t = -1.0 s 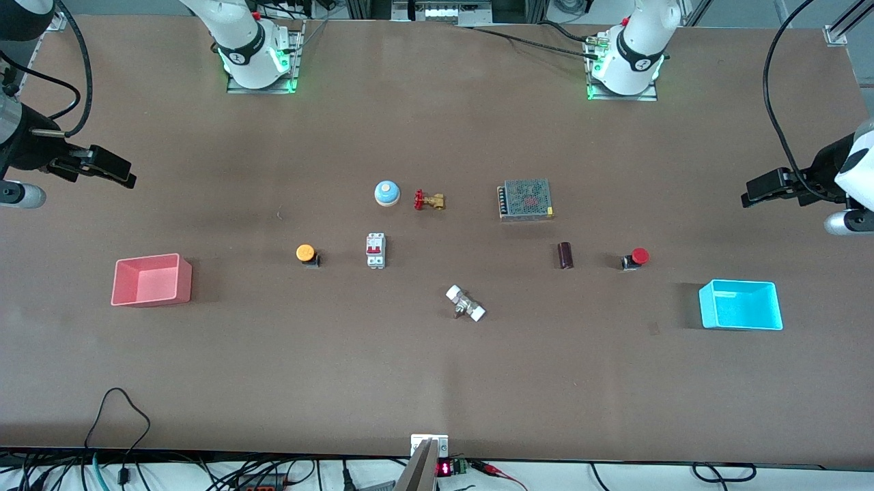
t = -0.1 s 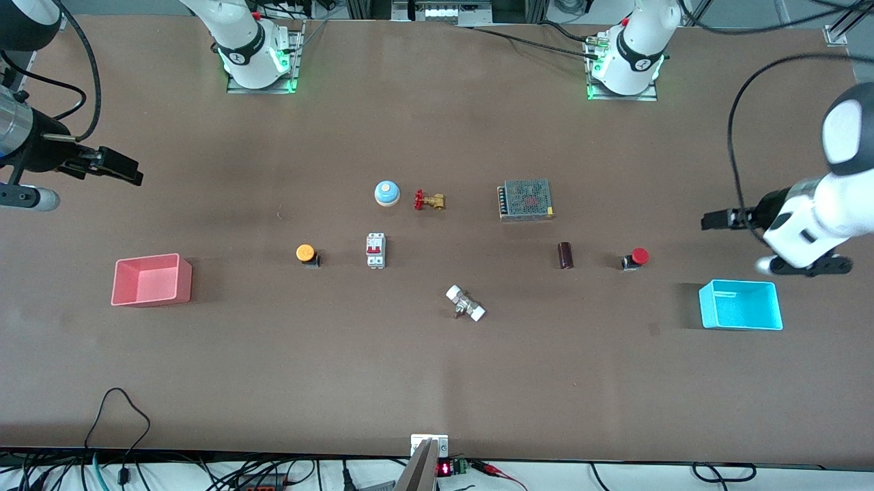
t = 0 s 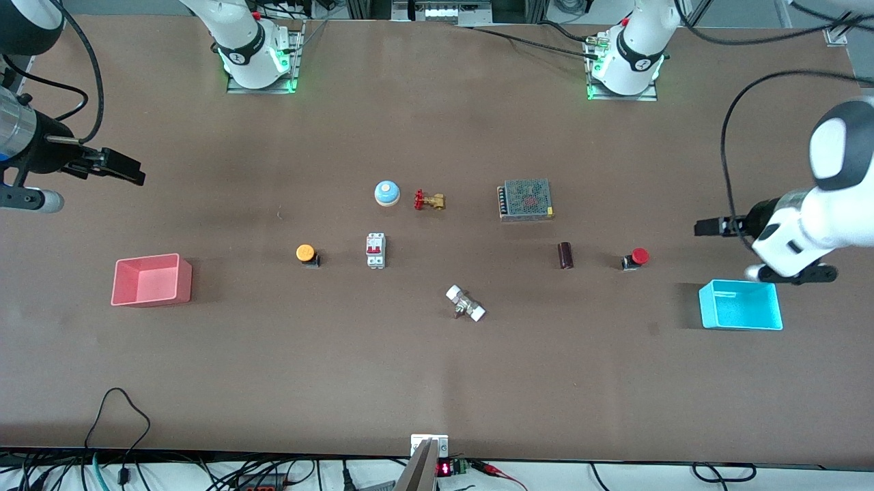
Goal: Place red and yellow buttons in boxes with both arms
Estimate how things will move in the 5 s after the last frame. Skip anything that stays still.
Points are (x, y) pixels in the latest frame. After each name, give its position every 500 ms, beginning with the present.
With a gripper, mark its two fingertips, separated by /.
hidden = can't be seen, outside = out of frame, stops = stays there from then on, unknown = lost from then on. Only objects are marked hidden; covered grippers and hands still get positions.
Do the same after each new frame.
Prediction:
yellow push button: (309, 255) (309, 255) (309, 255) (309, 255) (309, 255) (309, 255) (309, 255) (309, 255) (309, 255) (309, 255) (258, 258)
red push button: (635, 259) (635, 259) (635, 259) (635, 259) (635, 259) (635, 259) (638, 263) (698, 254) (722, 269) (744, 285) (749, 294)
robot's left gripper: (696, 231)/(739, 230) (650, 254)/(689, 254) (628, 258)/(664, 259) (622, 259)/(657, 260) (617, 256)/(650, 257) (619, 257)/(637, 258) (628, 263)/(644, 264) (690, 253)/(708, 252) (740, 271)/(759, 271) (744, 288)/(763, 288) (742, 296)/(760, 297)
robot's right gripper: (89, 174)/(140, 180) (132, 177)/(181, 180) (135, 176)/(183, 179) (158, 198)/(204, 200) (228, 217)/(270, 219) (265, 229)/(302, 233) (276, 246)/(313, 250) (287, 246)/(323, 250) (288, 248)/(323, 251) (298, 250)/(315, 252) (299, 257)/(312, 258)

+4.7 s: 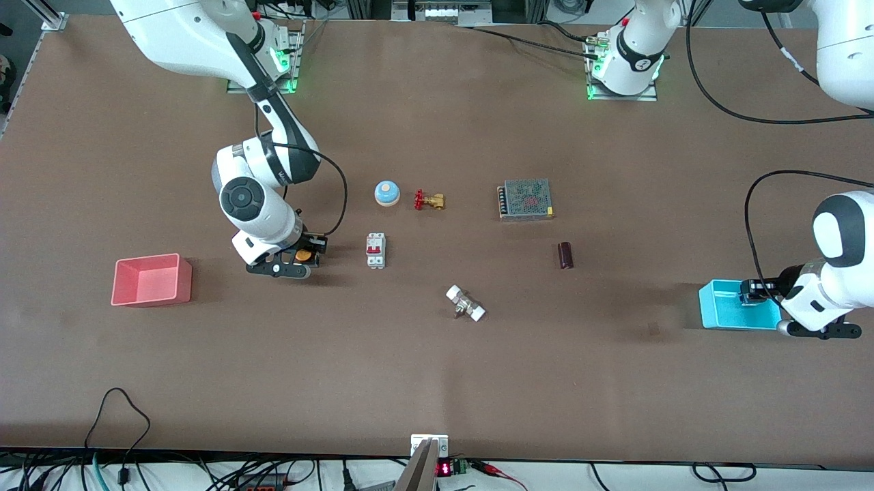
yellow push button: (309, 255) (230, 259) (152, 263) (132, 268) (141, 273) (150, 278) stops
red push button: (752, 291) (747, 296) (742, 302) stops
robot's left gripper: (742, 291)/(761, 291) (739, 299)/(757, 300) (731, 303)/(748, 305) (729, 302)/(746, 303) (723, 303)/(748, 305) (733, 308)/(771, 310) (770, 291)/(817, 295) (728, 250)/(780, 251) (754, 226)/(808, 224) (751, 219)/(804, 217) (750, 218)/(803, 217)
robot's right gripper: (301, 250)/(314, 251) (284, 263)/(298, 264) (152, 263)/(169, 262) (119, 270)/(135, 267) (138, 279)/(152, 277) (148, 276)/(162, 274) (149, 275)/(163, 273) (144, 275)/(165, 272) (135, 276)/(169, 271) (112, 273)/(151, 266) (53, 240)/(107, 226)

